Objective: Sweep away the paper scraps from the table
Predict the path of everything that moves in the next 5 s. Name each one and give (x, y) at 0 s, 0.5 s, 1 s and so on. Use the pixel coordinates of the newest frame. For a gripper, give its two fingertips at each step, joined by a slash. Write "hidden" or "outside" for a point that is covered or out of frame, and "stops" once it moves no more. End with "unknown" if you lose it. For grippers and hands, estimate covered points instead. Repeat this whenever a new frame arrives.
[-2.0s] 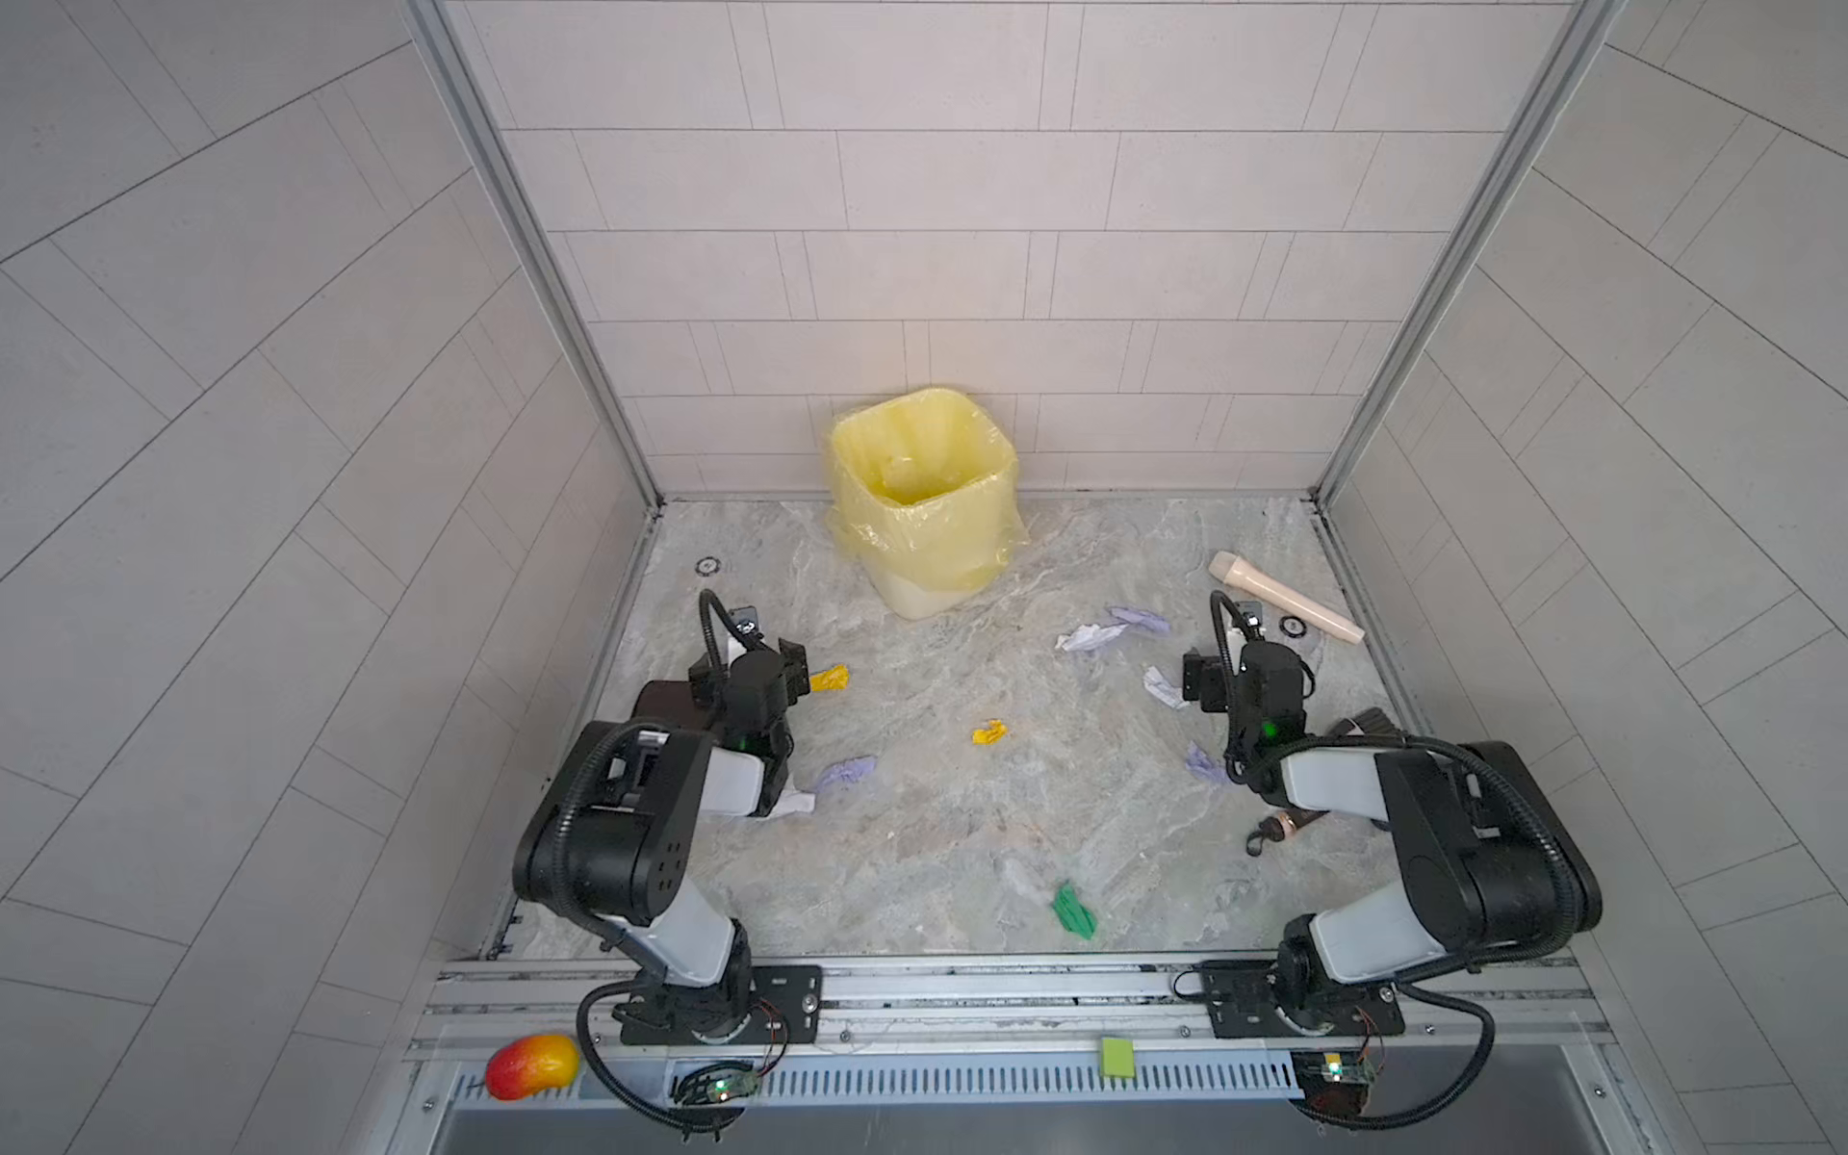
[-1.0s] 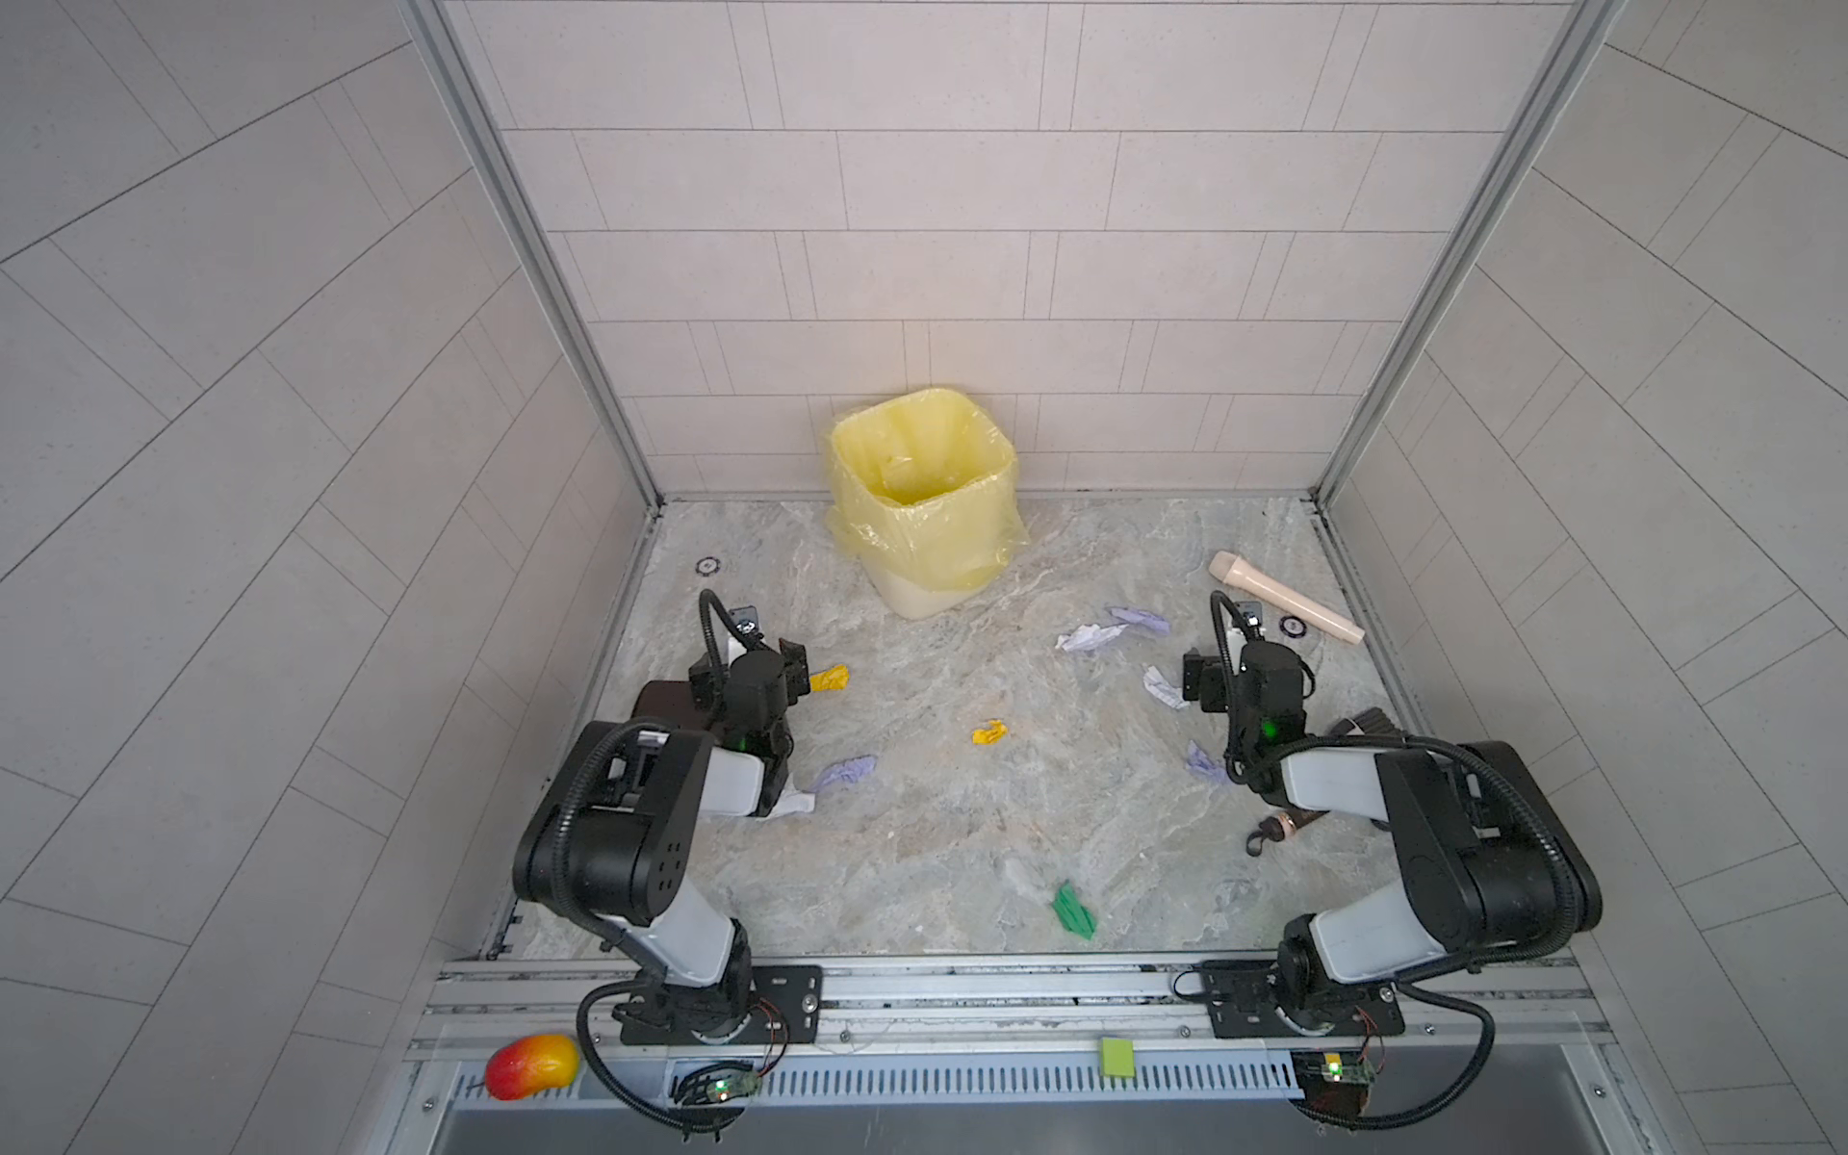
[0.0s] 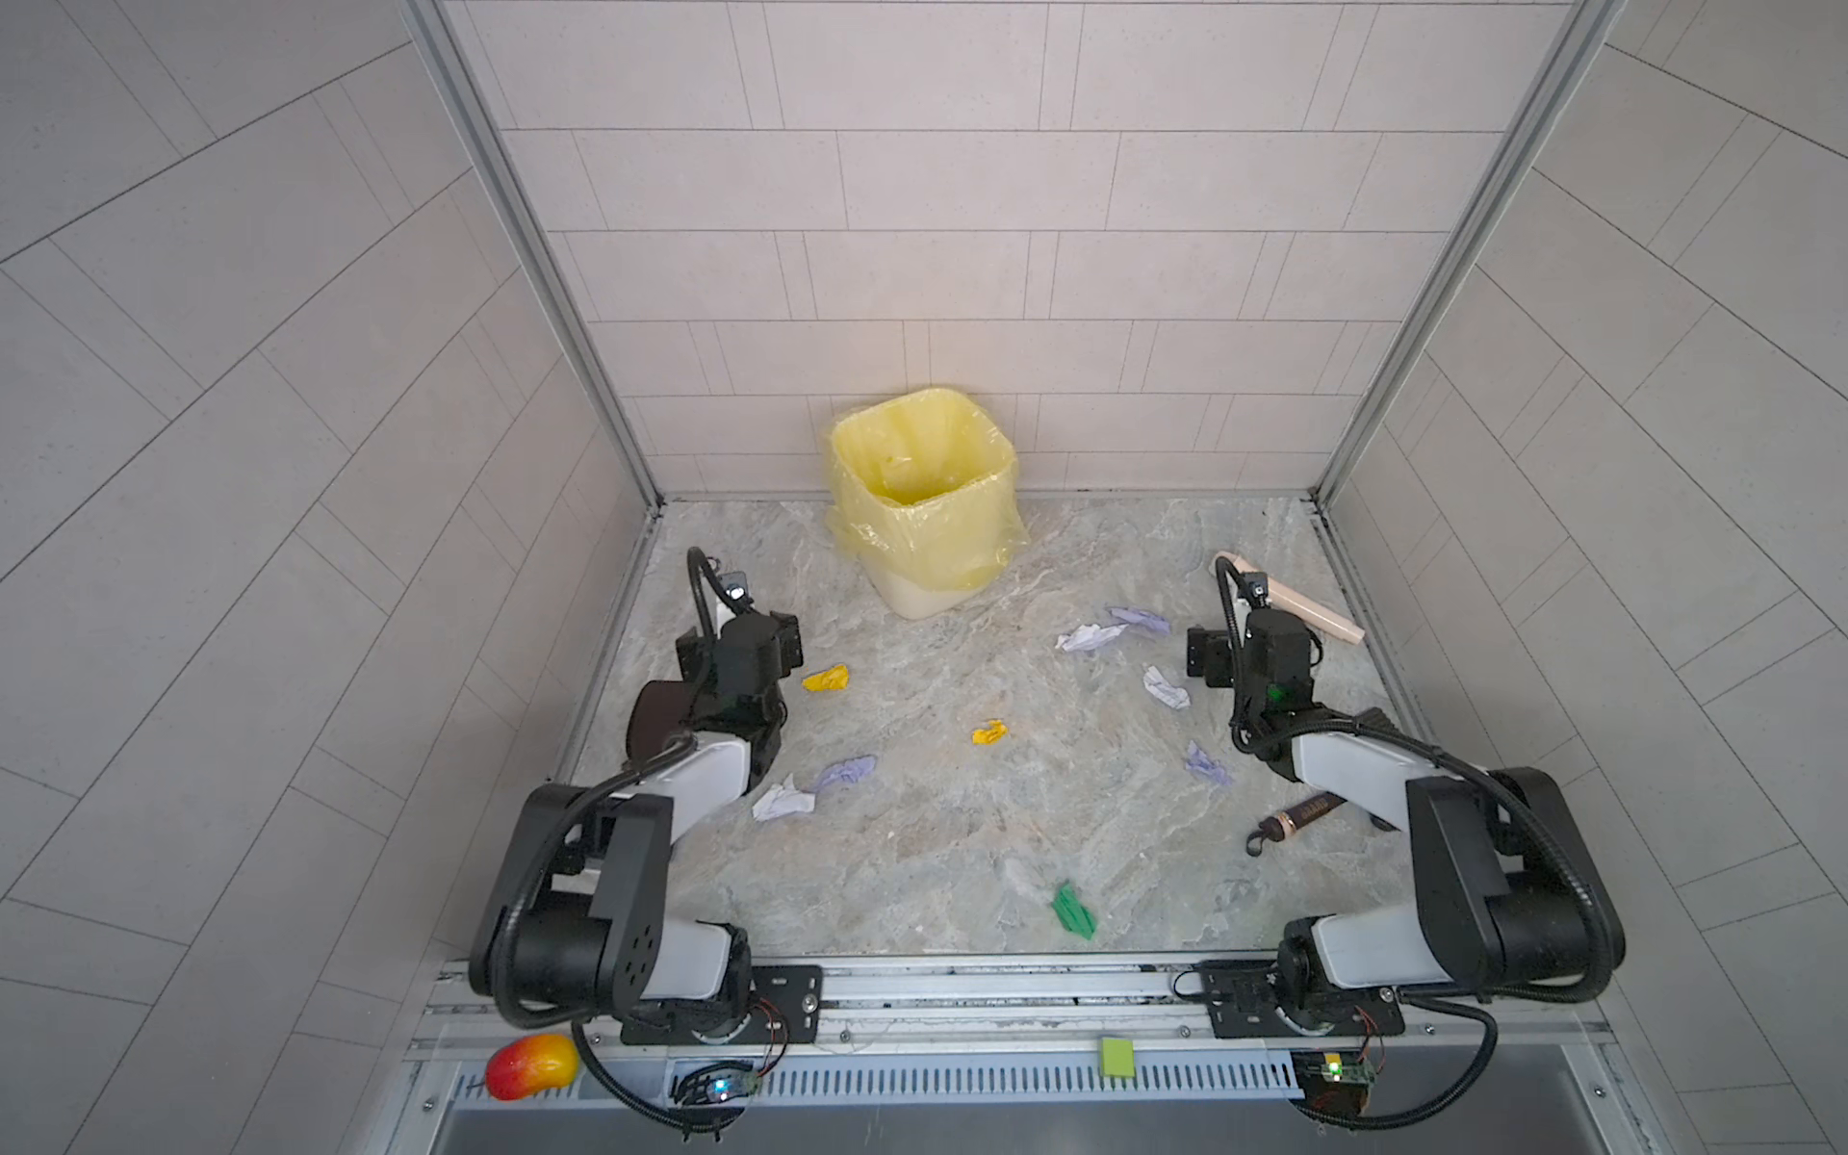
yellow-lined trash bin: (924, 502) (924, 502) (924, 502) (924, 502) (924, 502) (931, 506) (936, 511) (931, 511) (892, 508) (855, 505) (851, 505)
left gripper: (707, 653)/(791, 647) (768, 479)/(849, 471) (852, 497)/(913, 488) (854, 504)/(900, 486) (862, 505)/(896, 490) (869, 502)/(886, 494) (869, 502)/(883, 497) (862, 503)/(874, 497) (826, 504)/(837, 498) (791, 505)/(803, 500) (785, 507)/(811, 498)
right gripper: (1195, 661)/(1268, 661) (1181, 627)/(1253, 627) (1178, 624)/(1250, 624) (1173, 631)/(1245, 631) stops

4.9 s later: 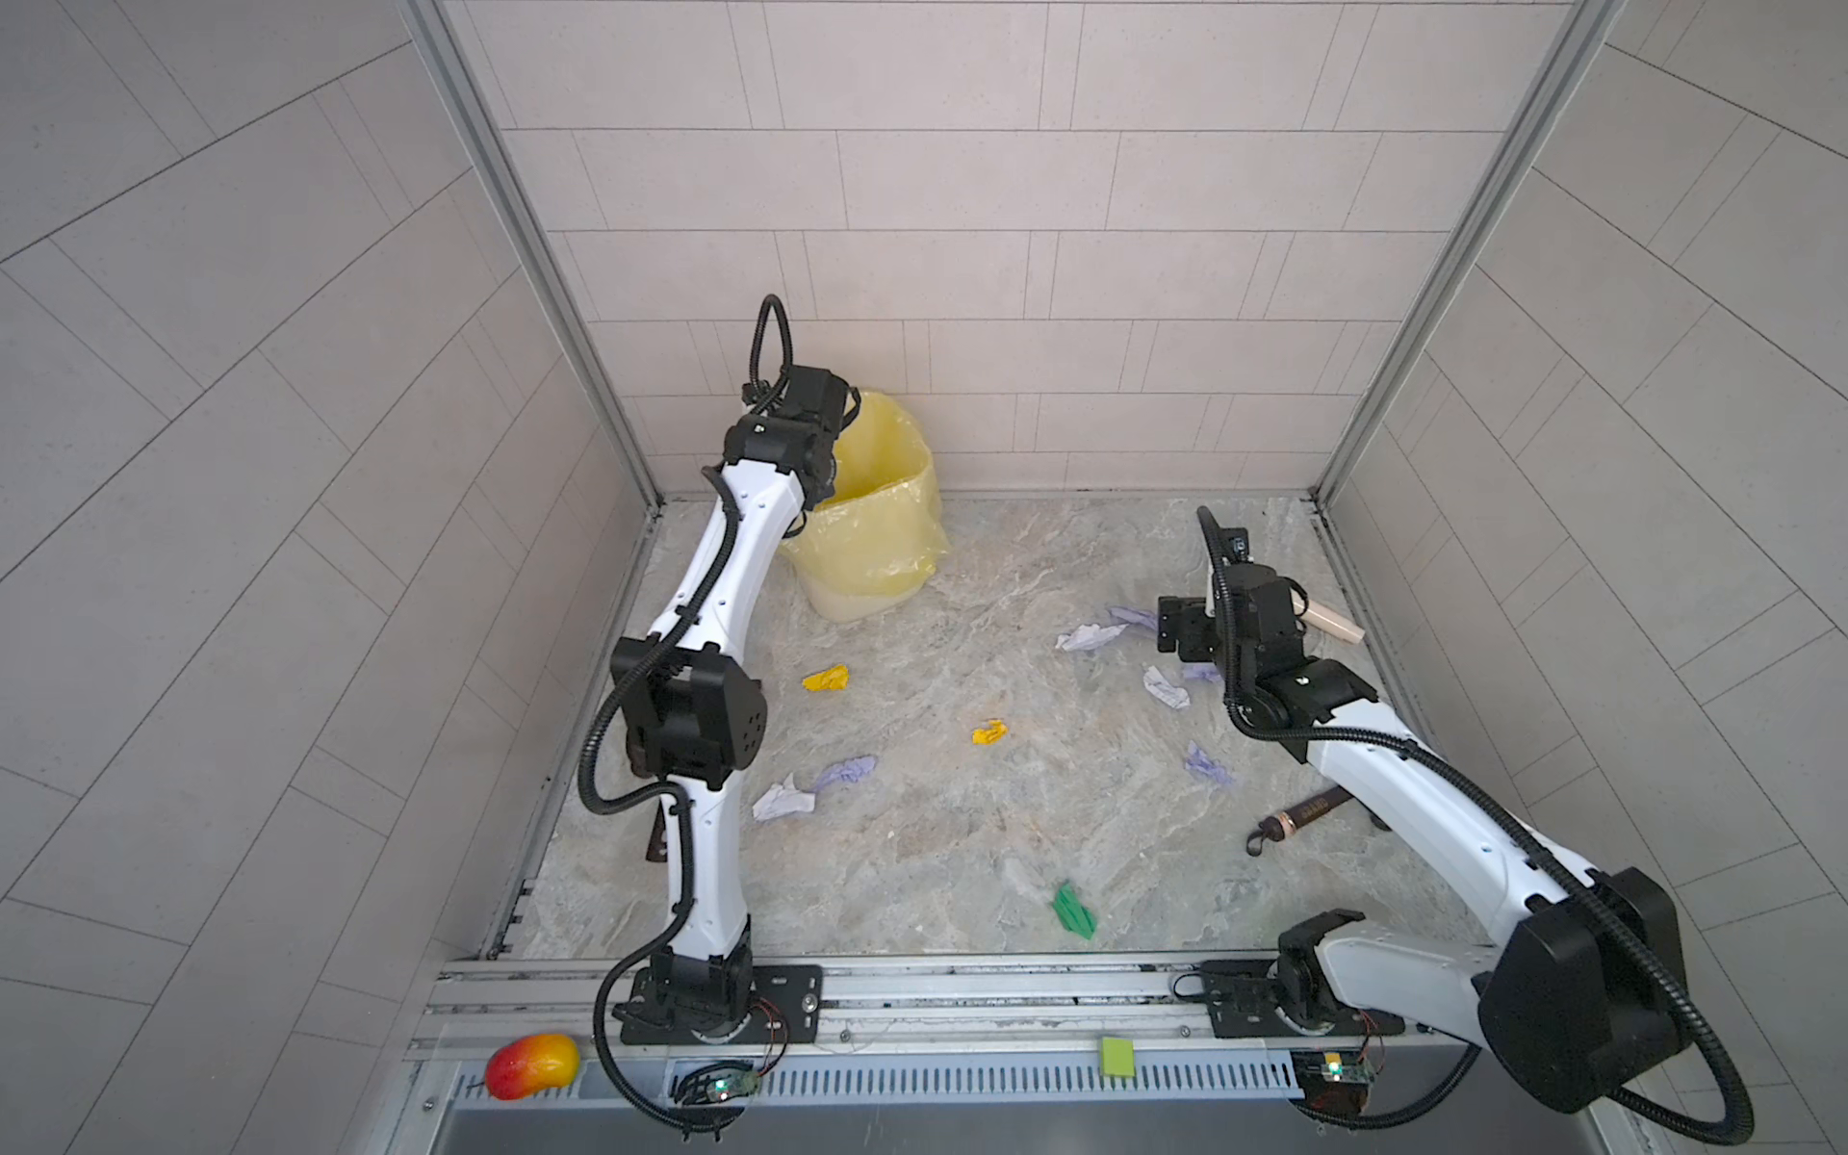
brown hand brush: (1369, 777) (1369, 777) (1369, 777) (1369, 777) (1369, 777) (1368, 777) (1365, 772) (1353, 750) (1300, 663) (1191, 612) (1113, 594)
left gripper: (785, 508)/(806, 500) (780, 502)/(846, 491) (889, 566)/(953, 566) (934, 631)/(999, 632) (947, 647)/(1011, 650) (947, 647)/(1011, 650) (947, 647)/(1011, 650) (947, 647)/(1011, 650) (978, 635)/(1030, 642) (1040, 595)/(1069, 614) (1061, 577)/(1079, 599)
right gripper: (1166, 635)/(1239, 635) (1204, 638)/(1273, 647) (1273, 702)/(1331, 736) (1280, 757)/(1331, 806) (1294, 781)/(1331, 825) (1305, 797)/(1323, 820) (1307, 799)/(1325, 816) (1299, 793)/(1319, 806) (1265, 738)/(1285, 745) (1194, 713)/(1214, 711) (1139, 703)/(1159, 697)

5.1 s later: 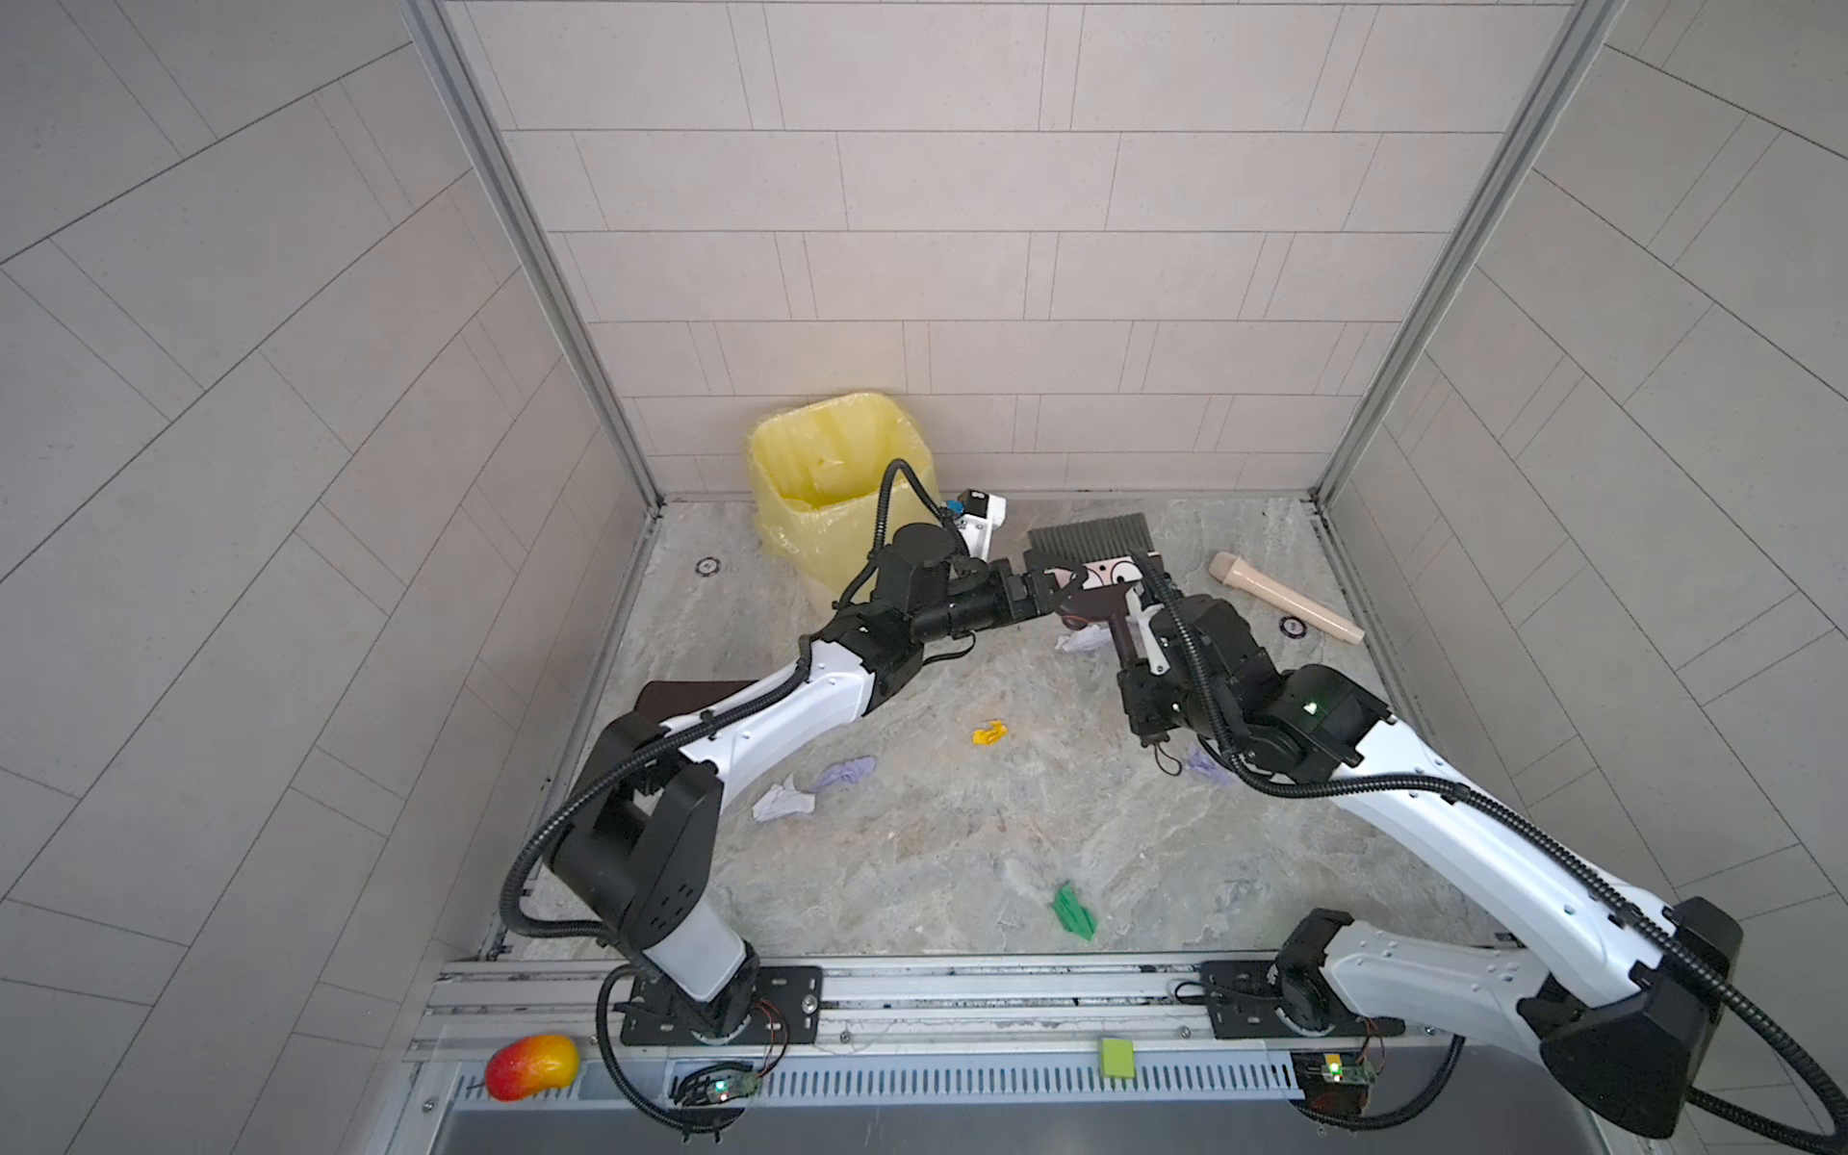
brown hand brush: (1103, 592) (1074, 582) (1060, 563) (1011, 465) (1011, 422) (1017, 435) (1019, 433) (1019, 436) (1022, 439) (1027, 453) (1049, 477)
left gripper: (1063, 575)/(1080, 598) (1058, 577)/(1069, 594) (1051, 563)/(1060, 577) (996, 468)/(1008, 482) (988, 433)/(999, 445) (997, 444)/(1008, 455) (999, 442)/(1011, 453) (999, 442)/(1011, 453) (999, 445)/(1013, 456) (987, 454)/(1018, 468) (934, 502)/(985, 503)
right gripper: (1132, 702)/(1152, 696) (1112, 693)/(1134, 686) (1100, 679)/(1132, 667) (1135, 554)/(1169, 609) (1120, 514)/(1144, 554) (1127, 501)/(1141, 538) (1129, 505)/(1123, 523) (1126, 502)/(1120, 520) (1126, 502)/(1120, 520) (1126, 507)/(1120, 525) (1142, 522)/(1137, 539)

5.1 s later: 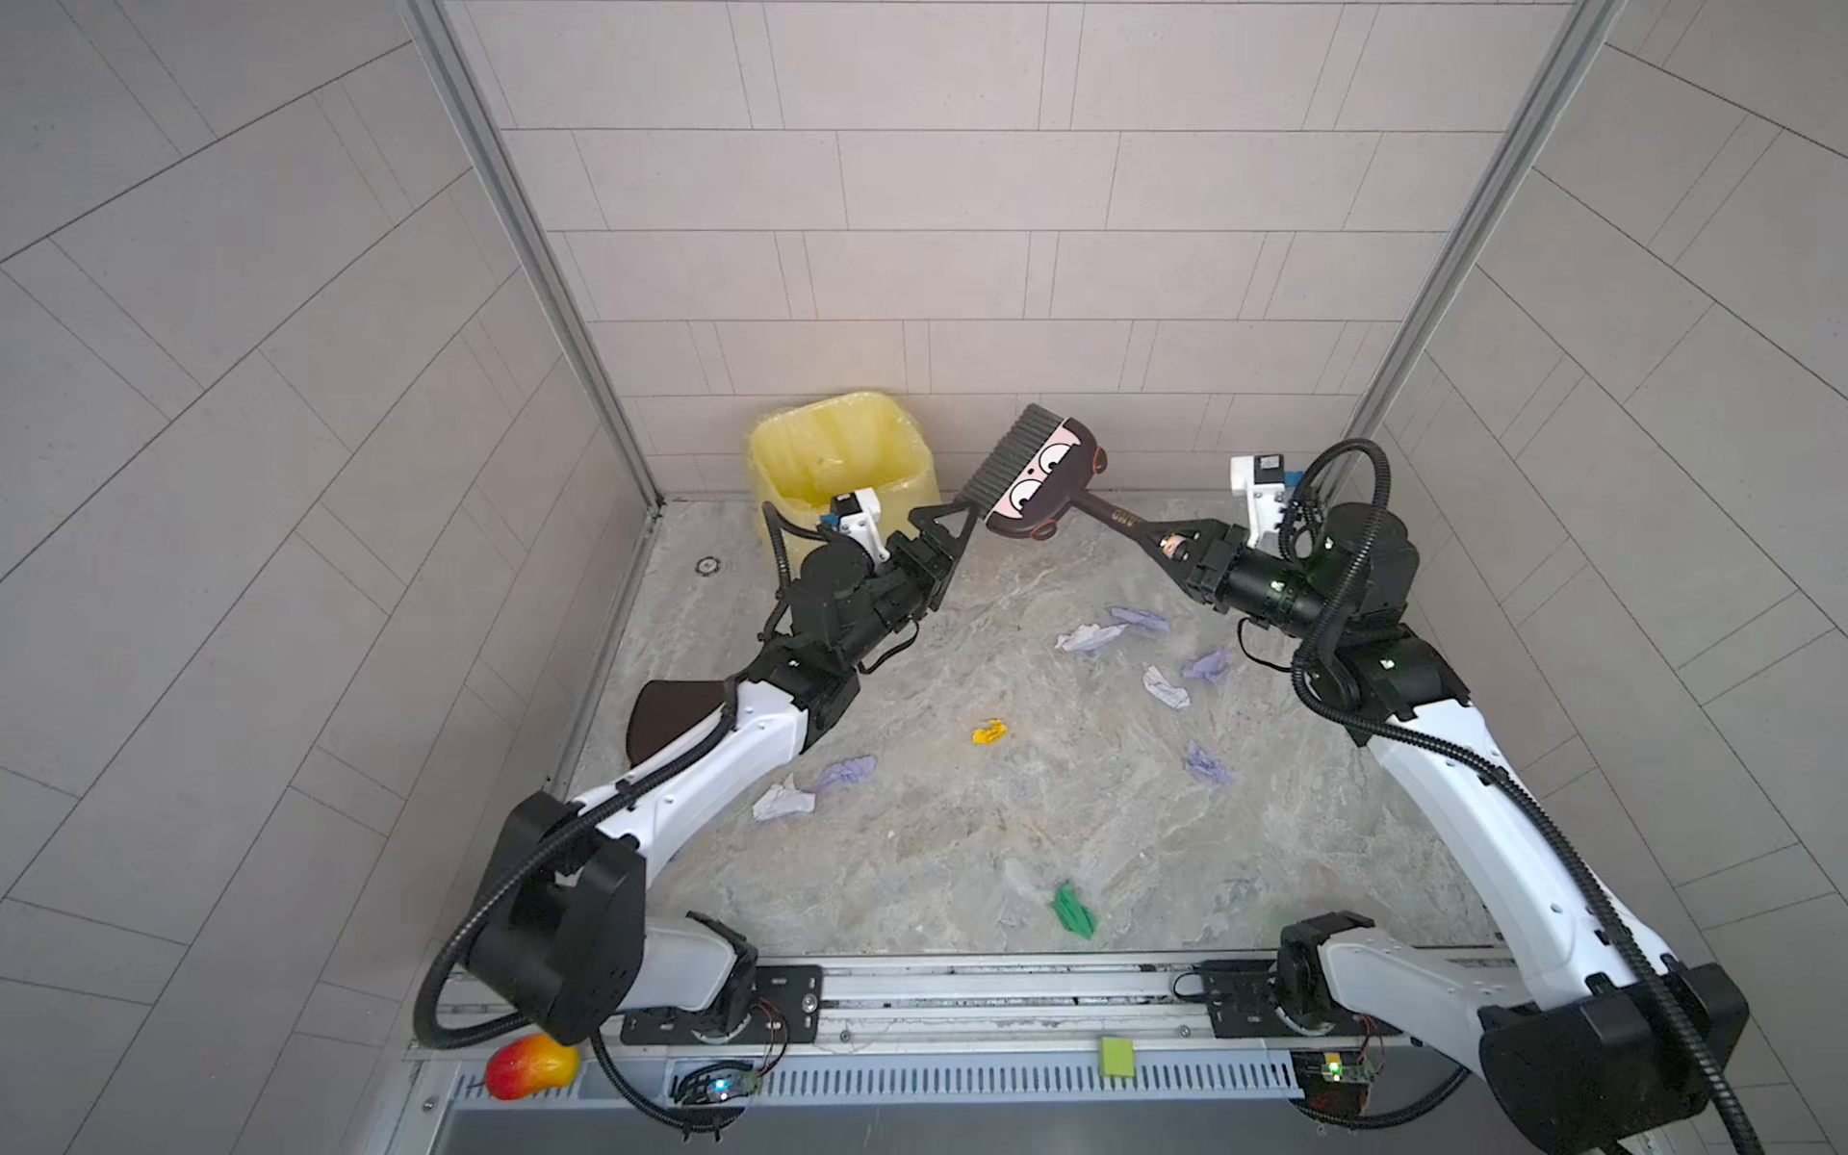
brown hand brush: (1054, 482) (1073, 520) (1092, 557) (1089, 577) (1089, 566) (1091, 563) (1091, 563) (1094, 568) (1100, 580) stops
left gripper: (921, 514)/(976, 511) (818, 608)/(875, 610) (714, 702)/(774, 708) (641, 762)/(702, 771) (624, 783)/(682, 791) (621, 791)/(670, 800) (633, 801)/(680, 809) (656, 800)/(705, 798) (686, 793)/(738, 780) (704, 804)/(768, 784) (706, 809)/(766, 790)
right gripper: (1146, 526)/(1141, 543) (1161, 553)/(1155, 571) (1175, 581)/(1169, 598) (1166, 592)/(1161, 609) (1169, 580)/(1164, 598) (1169, 577)/(1164, 595) (1169, 577)/(1164, 595) (1172, 582)/(1166, 599) (1175, 594)/(1169, 612) stops

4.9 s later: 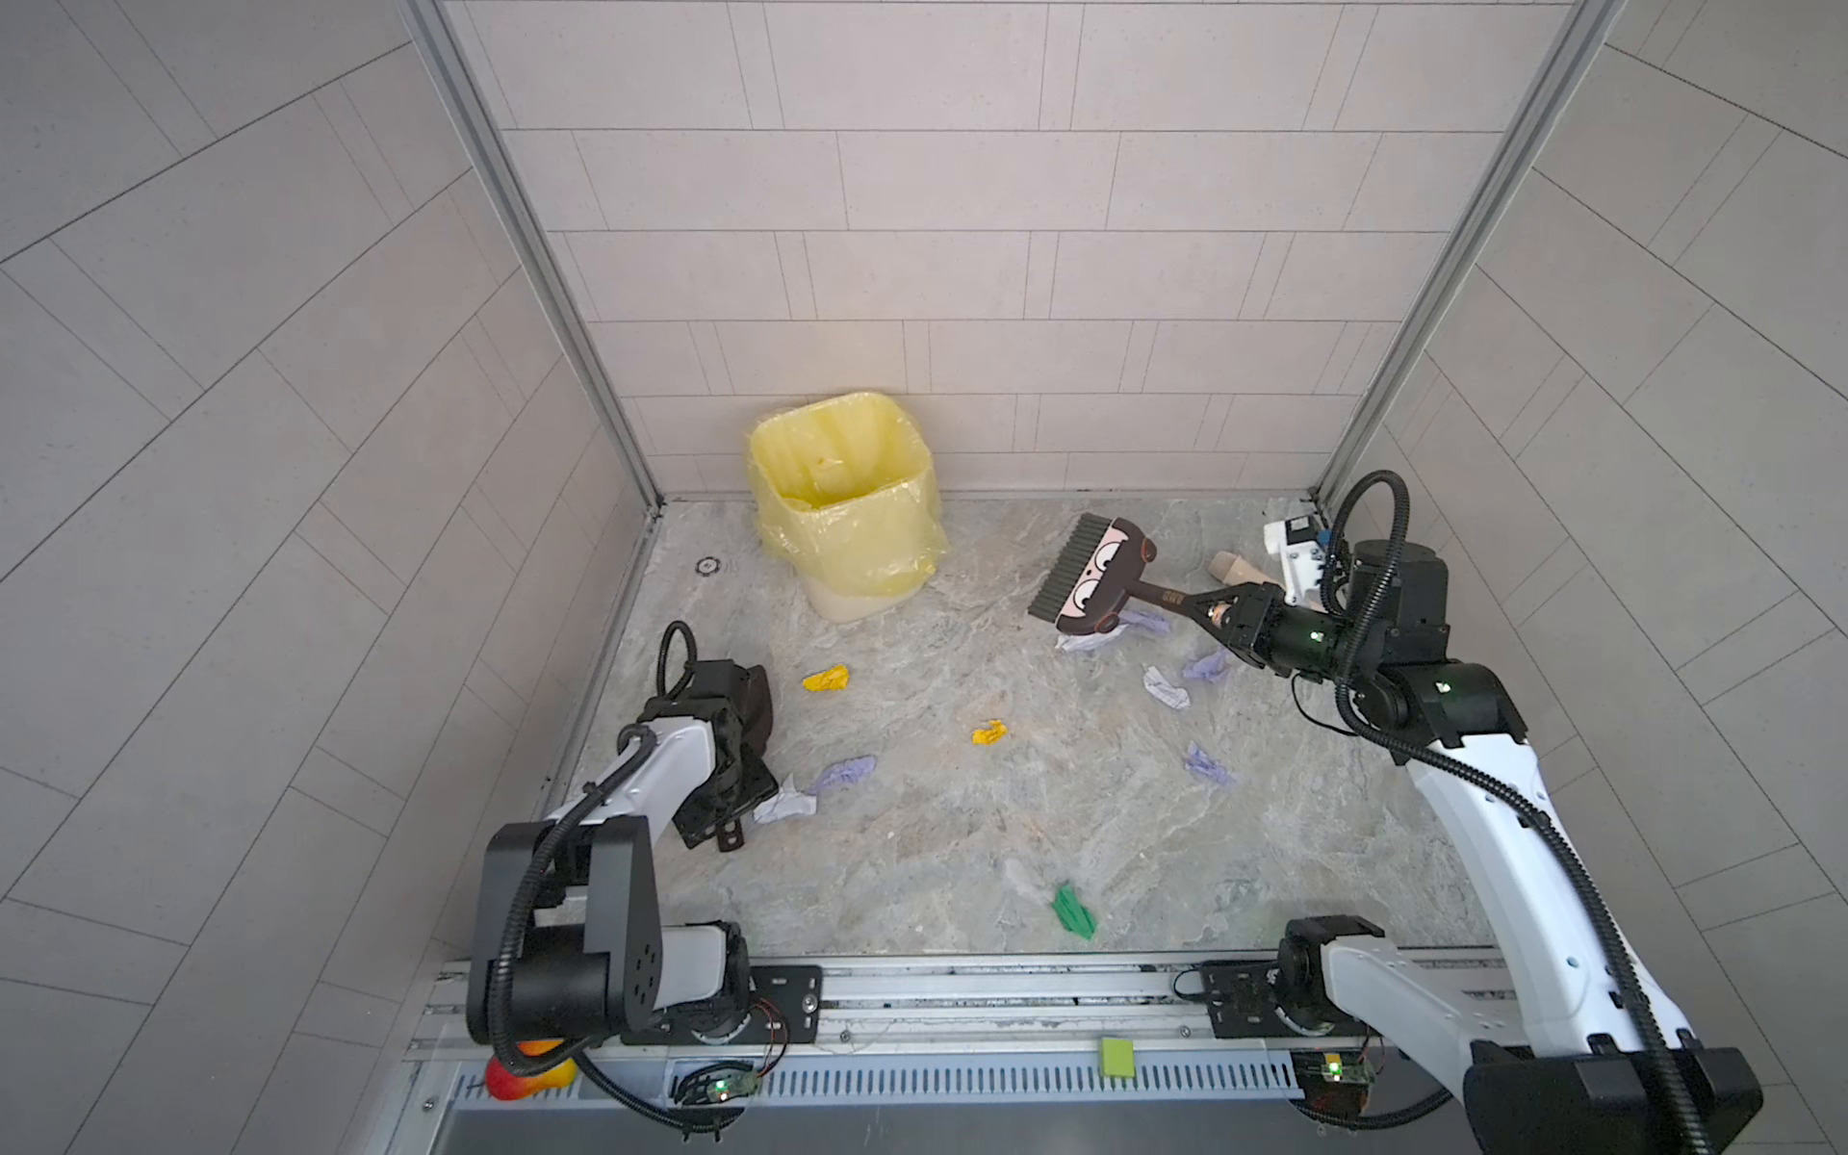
brown hand brush: (1112, 580) (1115, 583) (1115, 583) (1115, 583) (1117, 598) (1126, 611) (1141, 624) (1197, 650) (1263, 700) (1276, 728) (1276, 752)
brown dustpan: (716, 736) (716, 736) (702, 742) (696, 742) (686, 703) (712, 674) (762, 653) (883, 685) (1048, 744) (1082, 765) (1099, 774)
left gripper: (704, 808)/(768, 788) (713, 811)/(757, 797) (725, 811)/(748, 800) (725, 811)/(748, 800) (714, 780)/(738, 769) (725, 758)/(749, 751) (751, 742)/(774, 742) (837, 758)/(860, 767) (964, 774)/(975, 794) (996, 775)/(1003, 795) (1012, 776)/(1018, 796)
right gripper: (1187, 592)/(1181, 609) (1190, 595)/(1184, 612) (1190, 595)/(1184, 612) (1190, 595)/(1184, 612) (1190, 607)/(1184, 625) (1197, 616)/(1192, 634) (1210, 624)/(1207, 641) (1250, 641)/(1250, 661) (1282, 679)/(1285, 700) (1278, 698)/(1284, 718) (1273, 713)/(1279, 733)

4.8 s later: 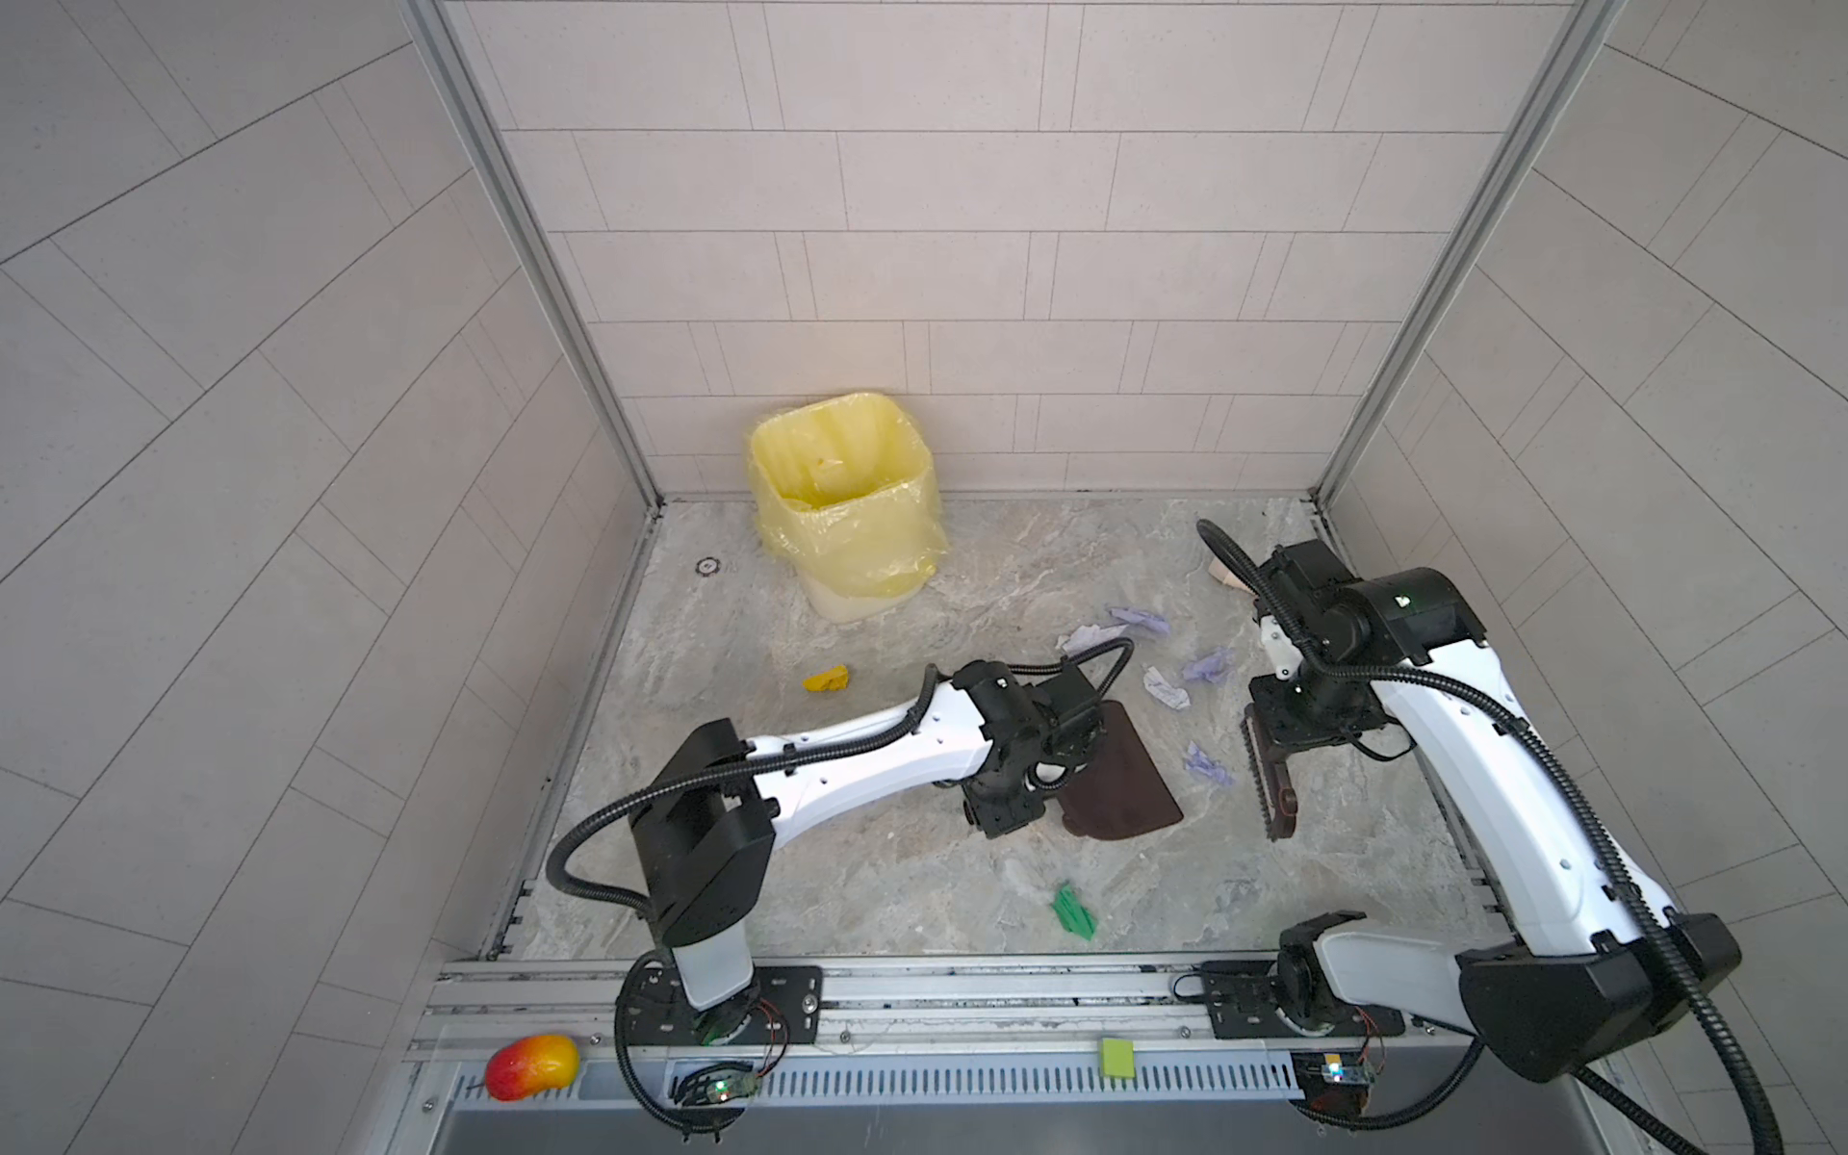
brown hand brush: (1279, 751) (1270, 754) (1248, 750) (1230, 746) (1224, 742) (1222, 740) (1214, 739) (1203, 739) (1157, 751) (1188, 718) (1225, 684)
brown dustpan: (1094, 774) (1106, 774) (1096, 782) (1087, 787) (1083, 768) (1083, 766) (1081, 772) (1082, 774) (1083, 774) (1084, 758) (1078, 724)
purple paper scrap: (1204, 765) (1204, 765) (1183, 762) (1166, 759) (1166, 759) (1166, 759) (1166, 759) (1164, 759) (1108, 773) (1096, 757) (1089, 719)
left gripper: (1008, 777)/(1013, 797) (1019, 774)/(1025, 794) (1011, 779)/(1015, 799) (1005, 781)/(1008, 801) (999, 762)/(1002, 783) (999, 762)/(1002, 783) (999, 767)/(1002, 787) (999, 768)/(1002, 788) (999, 768)/(1002, 788) (999, 759)/(1003, 780) (993, 740)/(1000, 759)
right gripper: (1276, 713)/(1282, 733) (1268, 713)/(1273, 733) (1248, 707)/(1256, 727) (1231, 700)/(1240, 720) (1221, 690)/(1230, 710) (1219, 688)/(1228, 708) (1214, 687)/(1223, 707) (1203, 690)/(1212, 710) (1167, 709)/(1175, 726) (1207, 689)/(1213, 707) (1253, 666)/(1256, 687)

